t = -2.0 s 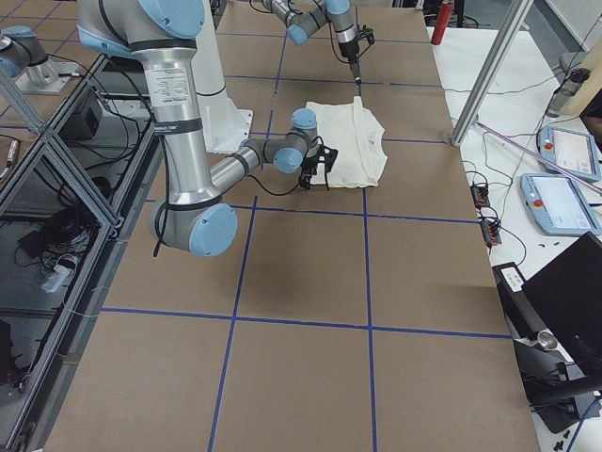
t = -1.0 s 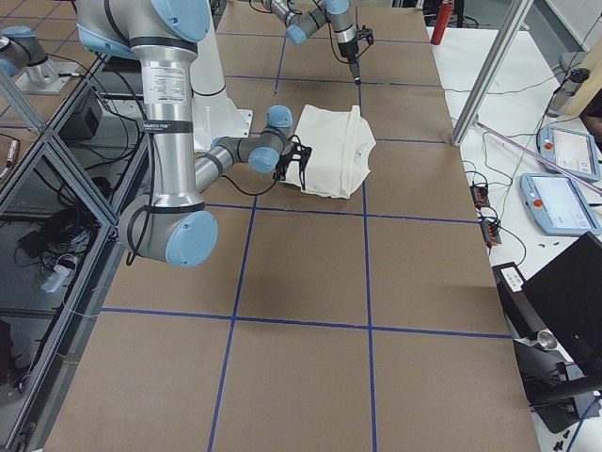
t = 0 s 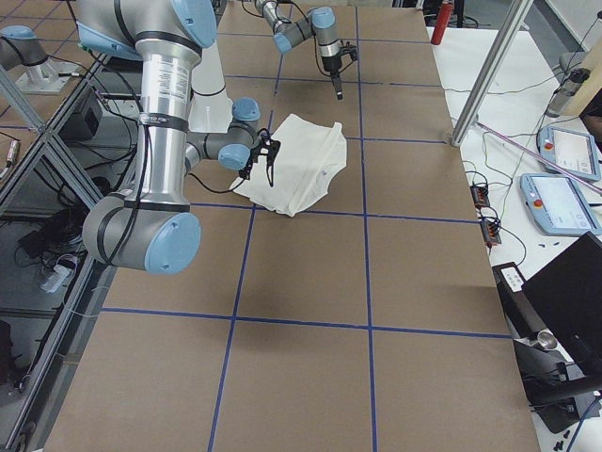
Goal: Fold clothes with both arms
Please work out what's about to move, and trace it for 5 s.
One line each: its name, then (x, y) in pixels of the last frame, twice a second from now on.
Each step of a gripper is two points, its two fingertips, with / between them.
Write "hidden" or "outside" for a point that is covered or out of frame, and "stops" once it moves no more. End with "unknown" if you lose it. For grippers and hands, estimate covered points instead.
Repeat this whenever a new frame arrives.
cream shirt: (294, 166) (294, 166) (294, 166) (295, 166) (295, 165) (303, 160) (320, 151) (337, 142) (341, 140) stops
robot's left gripper: (337, 90)/(339, 99) (301, 105)/(306, 113) (290, 111)/(294, 119) (286, 115)/(290, 122) (290, 118)/(291, 120) (306, 113)/(306, 113) (345, 109)/(345, 109) (380, 110)/(380, 110) (393, 113)/(393, 113) (394, 112)/(396, 113) (392, 100)/(395, 109)
robot's right gripper: (254, 164)/(248, 178) (282, 150)/(272, 170) (284, 148)/(275, 168) (285, 147)/(276, 168) (286, 147)/(277, 168) (289, 142)/(280, 163) (290, 141)/(281, 162) (290, 141)/(282, 162) (290, 142)/(281, 163) (291, 143)/(282, 164) (296, 145)/(288, 164)

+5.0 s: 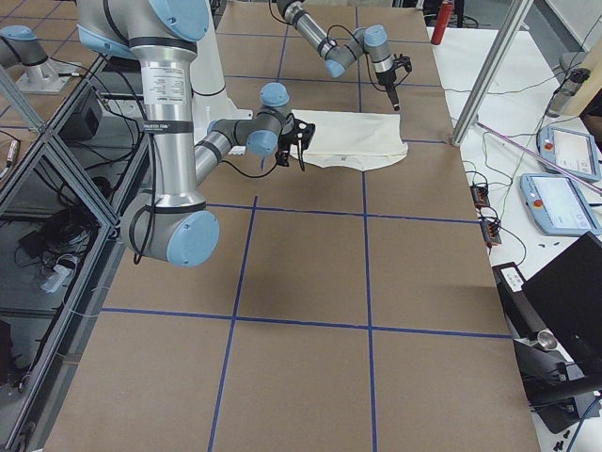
robot's left gripper: (392, 101)/(396, 110) (379, 85)/(379, 95) (372, 79)/(372, 88) (370, 81)/(369, 90) (369, 82)/(368, 91) (368, 82)/(368, 92) (368, 82)/(367, 92) (366, 84)/(366, 94) (367, 84)/(366, 93) (367, 84)/(366, 93) (363, 81)/(362, 90)
robot's right gripper: (295, 146)/(287, 165) (303, 139)/(296, 156) (298, 140)/(296, 154) (298, 140)/(297, 153) (295, 144)/(294, 156) (294, 148)/(293, 160) (295, 152)/(295, 163) (295, 161)/(295, 172) (306, 156)/(306, 167) (334, 145)/(336, 158) (341, 127)/(344, 142)

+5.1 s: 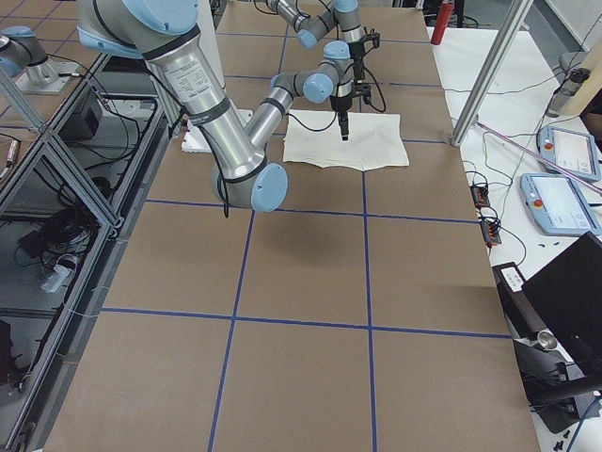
robot's left gripper: (362, 80)/(361, 88) (361, 79)/(359, 86) (340, 89)/(339, 96) (311, 100)/(315, 107) (294, 104)/(297, 112) (289, 109)/(292, 116) (291, 109)/(293, 116) (291, 110)/(293, 116) (293, 113)/(293, 113) (293, 110)/(293, 110) (292, 107)/(292, 107)
robot's right gripper: (342, 125)/(345, 140) (344, 135)/(347, 150) (334, 137)/(336, 152) (321, 137)/(322, 154) (317, 136)/(318, 153) (317, 137)/(318, 153) (317, 136)/(318, 153) (317, 135)/(318, 152) (317, 135)/(318, 152) (314, 133)/(313, 150) (301, 131)/(291, 147)

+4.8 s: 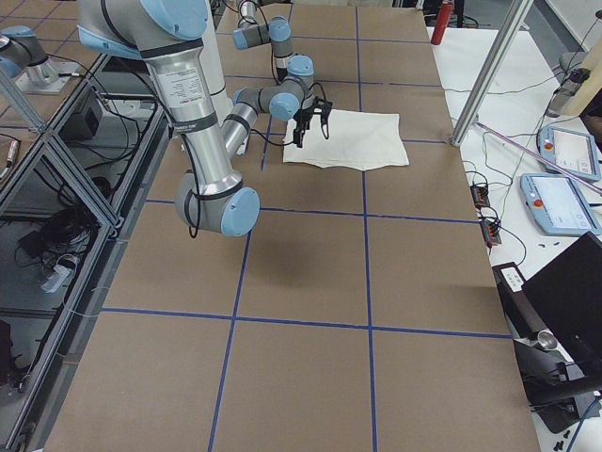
cream shirt: (344, 138) (344, 138) (344, 138) (344, 138) (344, 138) (344, 138) (344, 138) (345, 138) (345, 138) (345, 138) (329, 138)
robot's right gripper: (307, 131)/(300, 147) (294, 137)/(282, 151) (294, 144)/(280, 157) (297, 145)/(283, 157) (297, 146)/(283, 158) (295, 148)/(281, 160) (295, 149)/(282, 160) (292, 154)/(286, 159) (292, 154)/(292, 154) (294, 150)/(293, 151) (277, 144)/(276, 144)

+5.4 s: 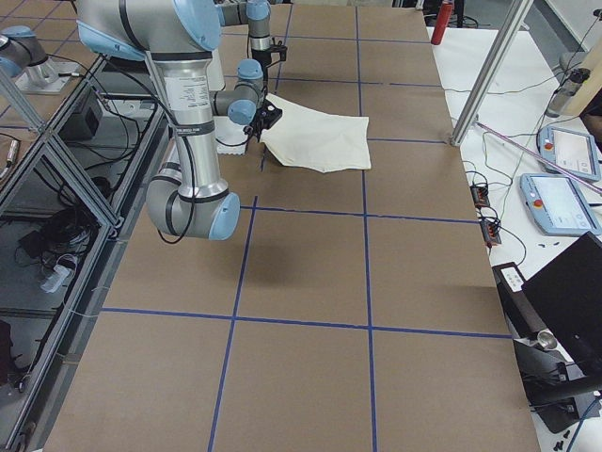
cream shirt: (315, 137) (316, 139) (323, 141) (333, 143) (342, 144) (349, 144) stops
robot's left gripper: (265, 95)/(265, 96) (259, 94)/(259, 94) (291, 94)/(291, 94) (323, 97)/(323, 98) (341, 98)/(341, 98) (353, 103)/(353, 104) (372, 93)/(373, 98) (367, 91)/(366, 98) (344, 103)/(342, 105) (333, 113)/(331, 115) (328, 123)/(327, 125)
robot's right gripper: (259, 137)/(258, 137) (268, 134)/(267, 135) (298, 137)/(297, 138) (331, 138)/(330, 138) (358, 142)/(357, 143) (374, 144)/(373, 145) (389, 139)/(379, 150) (395, 139)/(383, 155) (396, 148)/(386, 164) (397, 151)/(389, 168) (399, 153)/(390, 169)

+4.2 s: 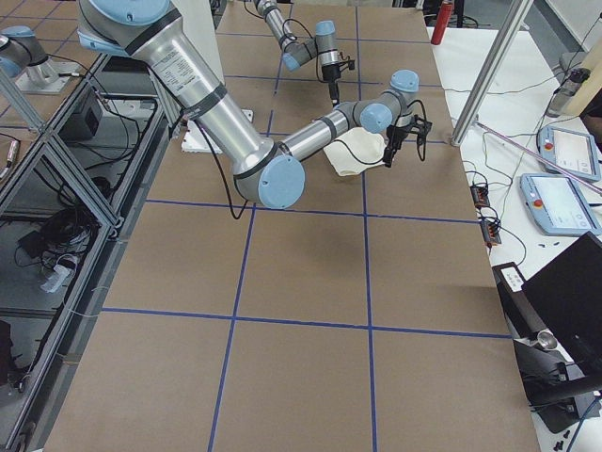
robot's left gripper: (337, 108)/(335, 110) (331, 119)/(330, 120) (325, 125)/(324, 127) (313, 126)/(310, 127) (302, 114)/(298, 113) (337, 88)/(332, 91) (376, 35)/(369, 44) outside outside outside outside
robot's right gripper: (396, 150)/(388, 166) (398, 152)/(390, 169) (399, 154)/(390, 171) (403, 155)/(394, 172) (404, 158)/(396, 175) (403, 176)/(399, 195) (393, 230)/(395, 254) (370, 281)/(377, 313) (356, 293)/(362, 328) (357, 289)/(358, 324) (359, 287)/(358, 322)

